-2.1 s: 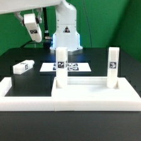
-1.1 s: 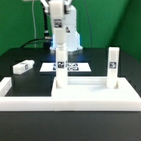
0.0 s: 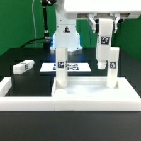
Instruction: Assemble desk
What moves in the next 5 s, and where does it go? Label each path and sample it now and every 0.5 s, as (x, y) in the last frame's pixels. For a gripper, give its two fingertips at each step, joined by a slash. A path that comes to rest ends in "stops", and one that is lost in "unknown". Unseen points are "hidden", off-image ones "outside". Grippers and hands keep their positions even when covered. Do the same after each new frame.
white desk leg: (104, 43) (110, 50) (116, 56) (120, 63) (120, 66) (123, 68) (122, 69) (122, 72) (122, 73) stops
gripper: (99, 31)/(111, 31) (106, 41)/(117, 41) (111, 42)/(122, 42) (115, 51)/(126, 50) (115, 56)/(126, 55) (120, 57)/(131, 57) (117, 59)/(128, 59) (112, 59)/(132, 59) (110, 59)/(134, 59) (109, 58)/(133, 57) (109, 55)/(134, 54)

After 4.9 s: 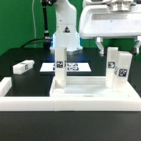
gripper: (107, 55)/(133, 55) (112, 57)/(138, 57) (112, 59)/(132, 59) (116, 59)/(128, 59) (118, 59)/(126, 61) (120, 58)/(126, 61) (114, 59)/(134, 62) (111, 60)/(136, 63) (114, 60)/(136, 61) (118, 60)/(128, 61) (115, 60)/(119, 62)

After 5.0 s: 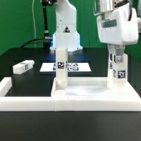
white desk leg: (120, 74) (122, 74) (122, 74) (122, 74) (122, 74) (124, 75) (122, 75) stops
gripper: (115, 60)/(119, 62) (117, 60)/(129, 62) (114, 60)/(137, 62) (110, 65)/(137, 64) (116, 65)/(128, 65) (116, 64)/(121, 66) (115, 64)/(117, 66) (112, 64)/(126, 67) (111, 65)/(137, 66) (115, 66)/(131, 66) (115, 66)/(124, 67)

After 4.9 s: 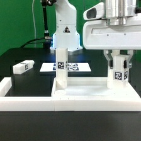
white desk leg: (121, 75) (122, 75) (122, 75) (121, 75) (121, 75) (121, 75) (120, 75) (118, 75) (114, 75) (111, 75) (111, 75)
white desk top with attached legs: (89, 89) (89, 89) (89, 89) (89, 89) (89, 89) (89, 89) (89, 89) (87, 86) (85, 86) (83, 87) (83, 87)
gripper: (115, 67)/(126, 67) (117, 66)/(120, 68) (120, 65)/(120, 68) (119, 64)/(125, 68) (115, 65)/(132, 67) (111, 65)/(135, 66) (116, 65)/(126, 66) (119, 65)/(120, 67) (117, 64)/(116, 67) (118, 63)/(115, 68) (100, 52)/(98, 55)

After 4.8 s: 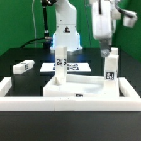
gripper: (105, 51)/(103, 54) (101, 52)/(99, 56) (75, 44)/(76, 45) (69, 45)/(78, 44) (36, 41)/(52, 38) (33, 42)/(49, 39) (7, 46)/(21, 44) (10, 51)/(23, 50) (8, 61)/(21, 61) (11, 66)/(23, 67) (16, 66)/(25, 68)

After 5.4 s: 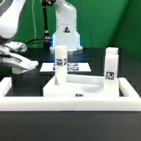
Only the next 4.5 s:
white desk leg: (25, 67) (22, 63) (21, 56) (20, 47) (20, 38) (26, 36) (39, 42) (48, 48) (49, 50) (51, 58)
gripper: (17, 67)/(22, 68) (14, 60)/(19, 61) (17, 55)/(23, 56) (15, 38)/(22, 38) (11, 36)/(20, 35) (26, 26)/(36, 25) (40, 35)/(50, 35) (42, 37)/(53, 38) (46, 39)/(56, 39) (47, 49)/(57, 50)

